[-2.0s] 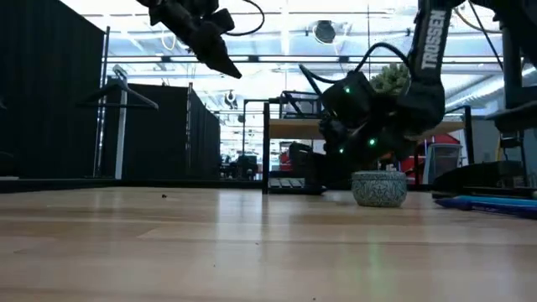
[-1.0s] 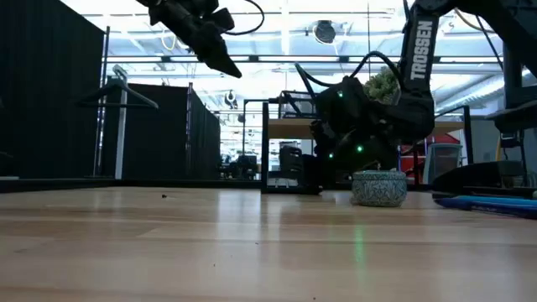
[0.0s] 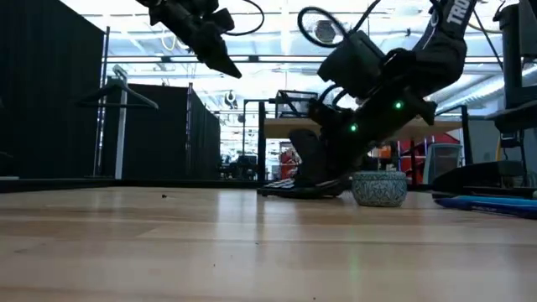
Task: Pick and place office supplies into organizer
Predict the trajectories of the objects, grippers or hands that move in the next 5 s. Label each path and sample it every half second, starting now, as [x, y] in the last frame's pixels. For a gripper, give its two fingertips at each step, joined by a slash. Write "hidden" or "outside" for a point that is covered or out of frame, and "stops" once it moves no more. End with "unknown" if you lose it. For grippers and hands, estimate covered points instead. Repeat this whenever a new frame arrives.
grey calculator: [299, 185] [266, 188] [266, 188] [263, 188] [248, 188] [227, 188] [217, 188] stops
left gripper: [241, 77]/[238, 77] [242, 77]/[239, 77] [229, 68]/[227, 68] [213, 106]/[210, 106] [198, 129]/[195, 129] [197, 128]/[193, 128] [206, 111]/[202, 111] [217, 83]/[214, 83] [223, 75]/[221, 76] [227, 80]/[224, 81] [227, 83]/[224, 84]
right gripper: [292, 180]/[309, 192] [273, 177]/[281, 178] [323, 166]/[327, 166] [313, 183]/[318, 184] [296, 194]/[301, 195] [281, 180]/[285, 181] [278, 130]/[283, 131] [307, 55]/[312, 57] [351, 33]/[364, 37] [359, 47]/[376, 50] [318, 73]/[328, 76]

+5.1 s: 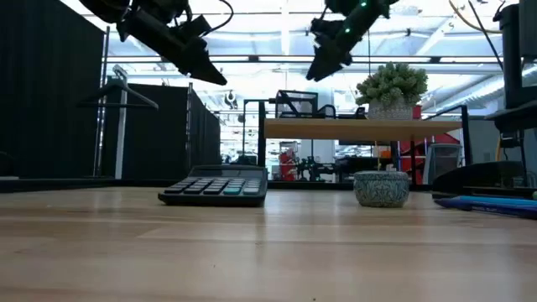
black mesh desk organizer: [304, 107] [304, 107] [306, 107] [302, 100] [298, 92] [294, 85] [295, 80] [296, 75] [313, 122] [336, 163] [352, 168]
black pen: [291, 106] [291, 106] [294, 106] [291, 96] [287, 85] [284, 74] [282, 64] [280, 54] [297, 95] [315, 138] [324, 151]
patterned ceramic bowl: [381, 189] [381, 189] [381, 189] [381, 189] [381, 189] [381, 189] [381, 189] [381, 189] [399, 190] [427, 192] [449, 192]
left gripper: [227, 83]/[223, 84] [226, 85]/[222, 86] [226, 85]/[222, 86] [226, 85]/[222, 86] [226, 85]/[222, 86] [226, 85]/[222, 86] [221, 77]/[217, 78] [216, 70]/[212, 71] [213, 63]/[210, 65] stops
right gripper: [307, 79]/[316, 81] [301, 100]/[305, 98] [301, 106]/[305, 106] [297, 93]/[301, 93] [293, 79]/[296, 79] [289, 65]/[292, 65] [289, 53]/[292, 53] [289, 41]/[293, 41] [300, 68]/[304, 68] [312, 93]/[316, 93] [334, 113]/[338, 113]

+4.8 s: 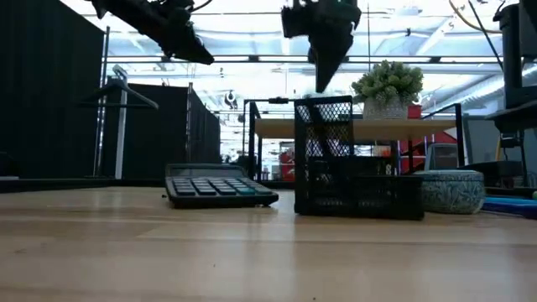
black pen: [325, 149] [323, 153] [323, 153] [316, 154] [319, 159] [320, 164] [318, 164] [312, 163] stops
left gripper: [214, 61]/[211, 64] [214, 62]/[211, 65] [214, 62]/[211, 65] [214, 62]/[211, 64] [215, 61]/[211, 63] [215, 60]/[211, 63] [215, 60]/[211, 63] [215, 60]/[211, 63] [217, 67]/[213, 69] [220, 78]/[217, 80] [223, 87]/[220, 88]
right gripper: [317, 92]/[321, 92] [358, 143]/[363, 143] [362, 166]/[368, 166] [366, 172]/[371, 172] [371, 177]/[377, 177] [362, 179]/[369, 179] [350, 180]/[366, 181] [315, 121]/[331, 128] [294, 108]/[307, 114] [287, 134]/[297, 137] [283, 141]/[291, 143]

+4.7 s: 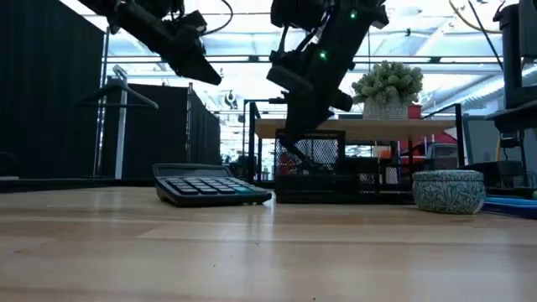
black pen: [309, 163] [309, 160] [309, 158] [309, 155] [368, 138] [427, 121] [476, 115] [486, 155] [495, 194] [497, 195] [499, 195]
left gripper: [222, 82]/[218, 84] [224, 90]/[221, 91] [227, 97]/[224, 99] [230, 105]/[227, 107] [230, 105]/[227, 107] [230, 105]/[227, 107] [230, 105]/[227, 106] [231, 104]/[227, 106] [232, 104]/[228, 106] [238, 92]/[235, 94] [245, 80]/[242, 81]
right gripper: [284, 144]/[293, 146] [282, 140]/[290, 141] [281, 135]/[287, 136] [279, 130]/[284, 131] [331, 119]/[337, 120] [384, 108]/[391, 109] [430, 108]/[437, 108] [448, 149]/[454, 149] [466, 190]/[472, 190] [429, 137]/[441, 141] [392, 85]/[409, 92]

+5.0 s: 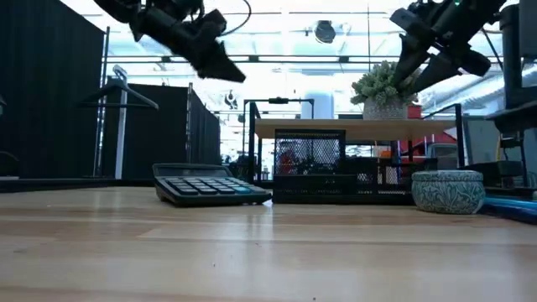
succulent in white pot: [387, 90] [387, 90] [386, 90] [386, 90] [380, 90] [374, 91] [372, 91] [372, 91] [368, 91] [364, 91] [362, 90]
left gripper: [245, 80]/[242, 81] [279, 84]/[275, 88] [313, 88]/[308, 94] [341, 91]/[334, 99] [341, 91]/[334, 99] [341, 91]/[334, 99] [341, 91]/[334, 99] [345, 94]/[338, 102] [351, 97]/[342, 103] [355, 99]/[345, 104] [355, 101]/[345, 105]
right gripper: [392, 85]/[409, 92] [394, 86]/[407, 93] [395, 88]/[406, 93] [396, 89]/[403, 95] [388, 93]/[397, 100] [380, 90]/[389, 99] [387, 82]/[398, 88] [385, 89]/[393, 95] [377, 98]/[386, 103] [371, 100]/[381, 106] [367, 93]/[376, 99]

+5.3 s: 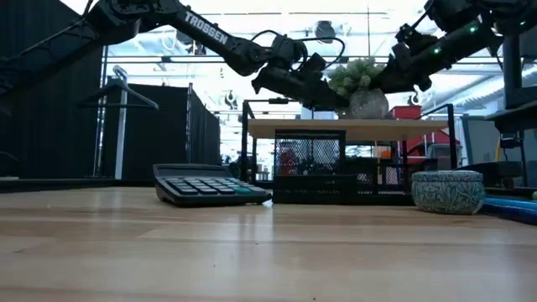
succulent in white pot: [362, 89] [359, 87] [357, 83] [355, 79] [352, 75] [345, 76] [329, 76] [311, 75] [287, 68] [249, 69] [210, 83]
left gripper: [357, 103]/[346, 107] [357, 87]/[347, 92] [356, 80]/[346, 86] [354, 74]/[343, 81] [352, 69]/[340, 78] [345, 69]/[332, 78] [329, 68]/[315, 76] [314, 64]/[295, 72] [290, 55]/[270, 64] [253, 57]/[229, 66] [215, 71]/[189, 79]
right gripper: [364, 86]/[373, 91] [364, 92]/[373, 98] [363, 87]/[372, 95] [362, 80]/[371, 88] [361, 74]/[370, 83] [355, 74]/[365, 83] [341, 77]/[352, 86] [324, 76]/[336, 86] [299, 72]/[313, 82] [262, 75]/[276, 83] [224, 88]/[238, 96]

